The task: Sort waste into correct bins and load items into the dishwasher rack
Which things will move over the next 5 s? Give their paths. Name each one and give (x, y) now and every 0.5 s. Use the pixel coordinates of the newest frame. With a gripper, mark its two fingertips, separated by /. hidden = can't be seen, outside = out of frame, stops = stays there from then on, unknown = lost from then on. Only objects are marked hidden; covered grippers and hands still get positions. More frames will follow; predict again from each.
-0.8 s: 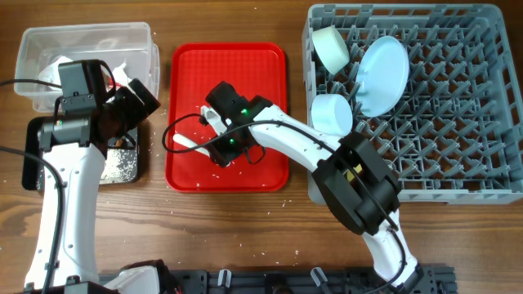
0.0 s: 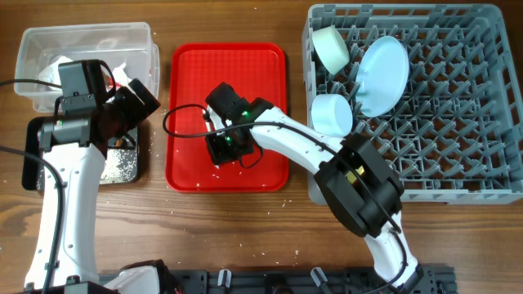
white plastic spoon: (212, 140) hidden hidden hidden hidden (378, 148) stops
robot's left gripper: (120, 124)/(152, 97) (120, 124)/(152, 97) (120, 124)/(152, 97) (120, 124)/(152, 97) (120, 124)/(152, 98) (120, 124)/(152, 97) (120, 124)/(152, 97) (120, 124)/(152, 97) (120, 124)/(152, 97) (131, 115)/(171, 106) (141, 152)/(181, 151)
robot's right gripper: (215, 159)/(216, 159) (274, 110)/(274, 110) (381, 119)/(381, 119) (357, 119)/(367, 144) (343, 132)/(383, 132) (365, 133)/(413, 131) (384, 143)/(431, 142) (371, 150)/(414, 148) stops

